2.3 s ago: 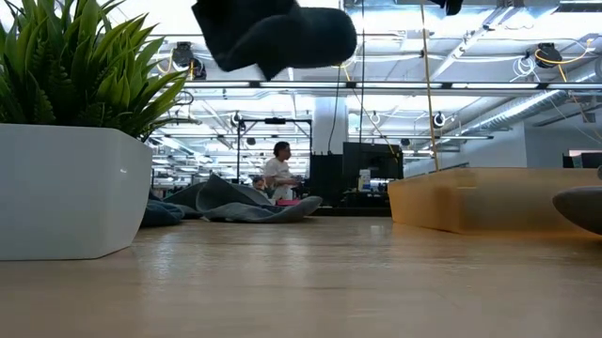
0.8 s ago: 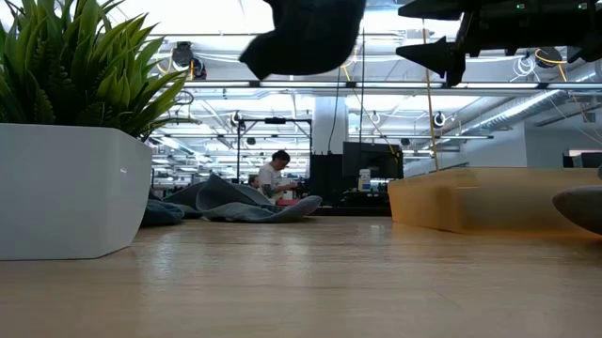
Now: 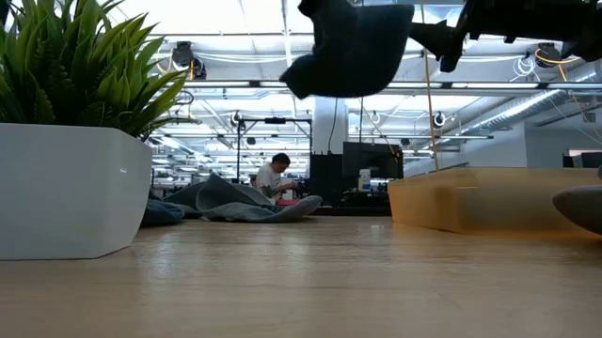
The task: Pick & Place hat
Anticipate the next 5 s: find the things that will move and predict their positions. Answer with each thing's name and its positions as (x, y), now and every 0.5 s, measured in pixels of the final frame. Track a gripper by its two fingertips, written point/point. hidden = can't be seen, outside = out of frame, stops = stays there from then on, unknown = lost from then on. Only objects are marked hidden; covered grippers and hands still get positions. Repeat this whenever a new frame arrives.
dark blue denim hat: (350, 49) (357, 48) (366, 51) (370, 39) hidden hidden hidden hidden hidden hidden hidden
robot's left gripper: (323, 5)/(324, 5) (333, 11)/(334, 11) (333, 10)/(334, 11) outside outside (303, 14)/outside outside outside outside outside outside
robot's right gripper: outside/(397, 25) outside/(398, 23) (400, 9)/(400, 10) outside outside outside outside outside outside outside outside

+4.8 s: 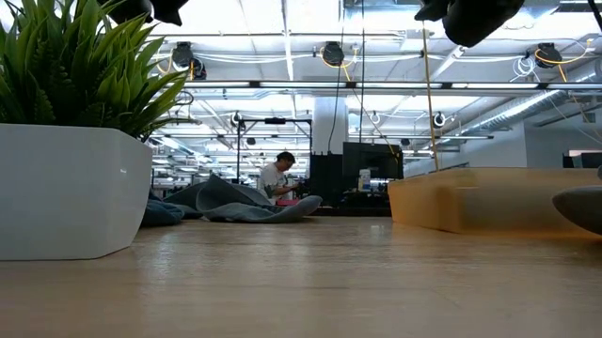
dark blue denim hat: hidden (376, 2) (337, 7) (314, 27) (303, 36) (284, 41) (270, 33) (255, 24) (235, 26) (274, 6) hidden
robot's left gripper: outside outside outside (276, 35)/(276, 34) (269, 41)/(269, 40) (243, 48)/(243, 47) (226, 34)/(226, 33) (213, 18)/(213, 17) (186, 13)/(185, 12) outside outside

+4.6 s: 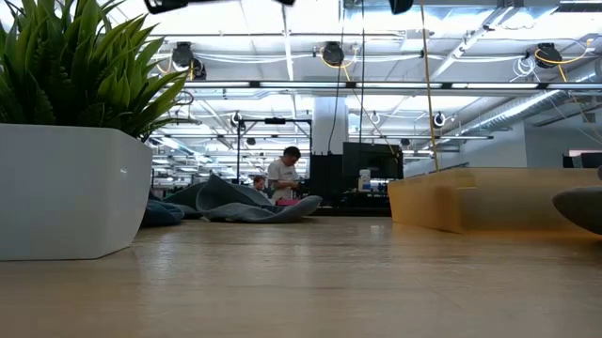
dark blue denim hat: (285, 1) hidden hidden hidden hidden (312, 18) (385, 38) (390, 46) (424, 76) (441, 98) (446, 115)
robot's left gripper: outside outside outside outside outside outside (217, 43)/(216, 23) (214, 44)/(213, 24) (215, 43)/(214, 24) (211, 44)/(210, 25) (203, 46)/(203, 26)
robot's right gripper: outside outside outside outside outside outside outside outside (426, 16)/(426, 16) (433, 57)/(433, 56) (440, 62)/(441, 61)

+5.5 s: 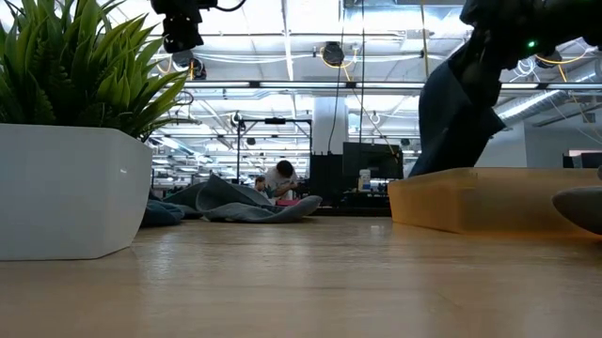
dark blue denim hat: (454, 120) (468, 124) (485, 124) (489, 137) (523, 135) (529, 134) (535, 134) (536, 135) (539, 135) (535, 138) (530, 142)
robot's left gripper: (203, 42)/(202, 21) (199, 36)/(196, 12) (191, 32)/(187, 7) (191, 30)/(188, 4) (198, 26)/outside (198, 25)/outside (198, 17)/outside stops
robot's right gripper: (440, 72)/(442, 66) (456, 66)/(468, 47) (457, 80)/(461, 52) (458, 146)/(445, 114) (491, 122)/(463, 104) (586, 104)/(528, 114) (561, 45)/(504, 65) (507, 88)/(477, 93) (527, 59)/(486, 84) (563, 93)/(523, 115) (515, 114)/(515, 114)

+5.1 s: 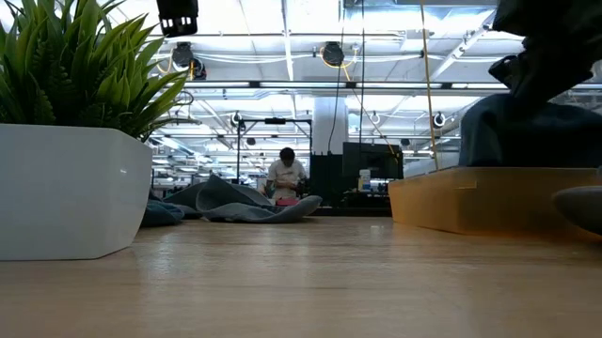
dark blue denim hat: (529, 143) (509, 148) (491, 153) (502, 164) (506, 168) (505, 167) (505, 168) (501, 170) (499, 171) (505, 176) (509, 180)
robot's left gripper: (198, 15)/outside (198, 15)/outside (194, 8)/outside (194, 8)/outside (189, 4)/outside (188, 3)/outside (186, 0)/outside outside stops
robot's right gripper: (504, 116)/(504, 116) (461, 119)/(461, 119) (454, 124)/(454, 124) (478, 156)/(478, 156) (489, 165)/(478, 161) (445, 100)/(428, 98) (461, 169)/(440, 164) (437, 134)/(424, 129) (460, 132)/(453, 130) (429, 123)/(428, 123) (452, 173)/(452, 173)

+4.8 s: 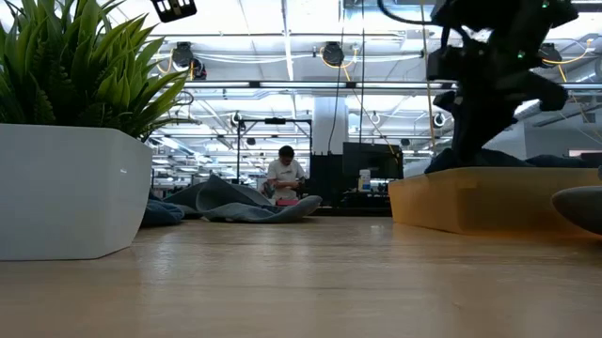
dark blue denim hat: (146, 209) (146, 209) (146, 209) (146, 209) (146, 209) (146, 209) (146, 209) (146, 209) (146, 209) (156, 190) (168, 158)
robot's left gripper: outside outside (181, 1)/outside (168, 45)/(166, 29) (131, 83)/(134, 75) (85, 124)/(89, 129) (88, 163)/(95, 168) (90, 186)/(95, 190) (76, 201)/(78, 202) (113, 178)/(113, 178) (141, 127)/(141, 127)
robot's right gripper: (452, 160)/(452, 160) (457, 176)/(457, 176) (404, 81)/(404, 81) outside/(367, 10) outside/(350, 1) (333, 14)/(333, 32) (334, 45)/(328, 58) (334, 40)/(327, 56) (332, 45)/(329, 57) (327, 36)/(325, 48) (328, 24)/(329, 43)

